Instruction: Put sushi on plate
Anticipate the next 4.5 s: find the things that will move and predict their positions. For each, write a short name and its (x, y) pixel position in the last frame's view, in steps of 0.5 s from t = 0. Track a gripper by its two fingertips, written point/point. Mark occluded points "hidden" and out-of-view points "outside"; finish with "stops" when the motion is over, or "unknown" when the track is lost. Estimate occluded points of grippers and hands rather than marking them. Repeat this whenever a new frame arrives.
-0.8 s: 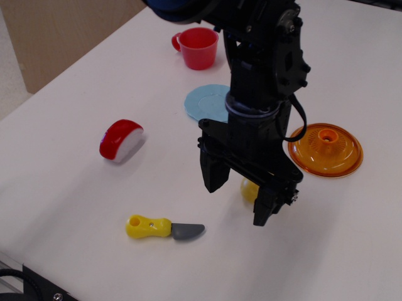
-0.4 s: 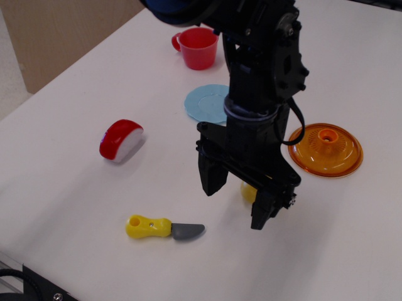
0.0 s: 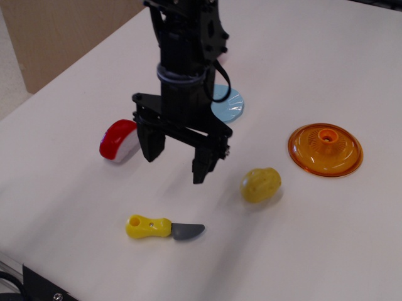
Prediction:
red and white toy sushi: (121, 140) (121, 140) (121, 140) (121, 140) (124, 142) (152, 132) (192, 108) (211, 96) (213, 99) (214, 100)
black robot gripper: (150, 161)/(198, 183) (121, 128)/(165, 146) (97, 114)/(138, 129) (97, 129)/(135, 143) (111, 138)/(142, 151) (144, 128)/(170, 141) (182, 105)/(209, 117) (198, 91)/(227, 104) (192, 92)/(229, 105) (182, 86)/(225, 98)

